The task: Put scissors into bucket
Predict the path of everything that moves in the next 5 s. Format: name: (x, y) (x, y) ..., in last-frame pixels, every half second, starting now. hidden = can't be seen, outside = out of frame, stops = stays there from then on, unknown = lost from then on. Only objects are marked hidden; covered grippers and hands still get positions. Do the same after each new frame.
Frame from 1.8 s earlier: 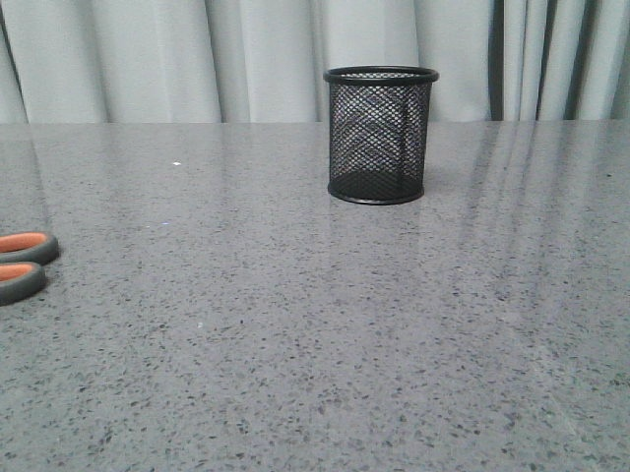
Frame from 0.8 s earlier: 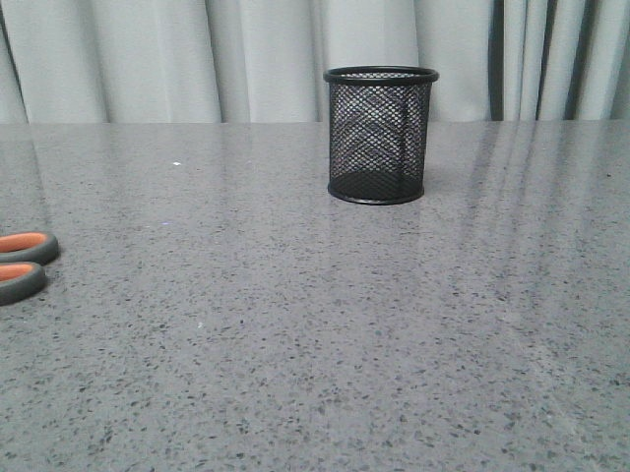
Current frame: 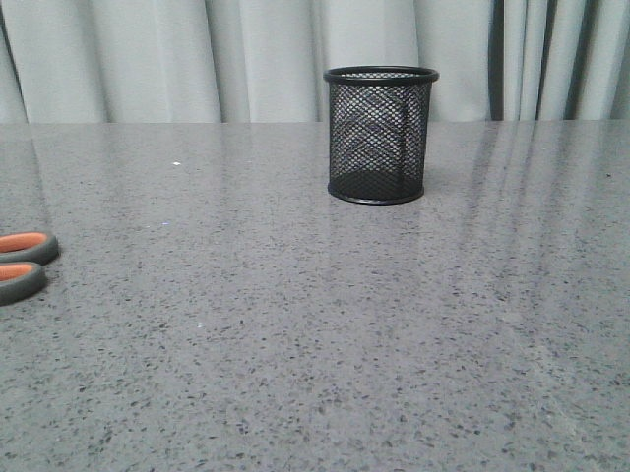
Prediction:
grey and orange scissors: (22, 266) (22, 266) (22, 266) (22, 266) (22, 266) (22, 266) (22, 266) (22, 265) (24, 262) (28, 257) (50, 180)

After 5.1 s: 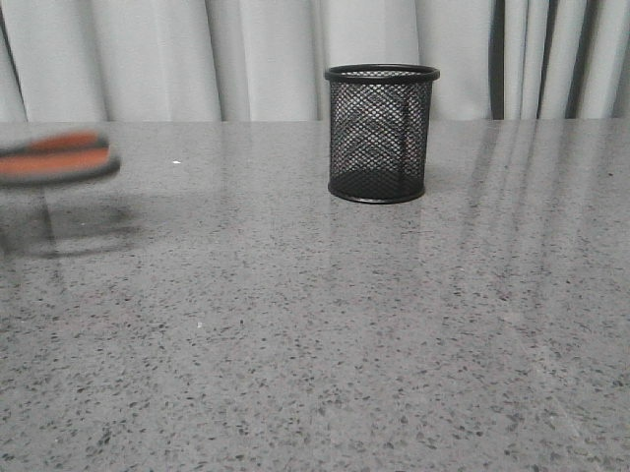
grey and orange scissors: (55, 161) hidden hidden hidden hidden hidden (407, 15) (400, 43) (420, 62) (423, 71) (422, 71)

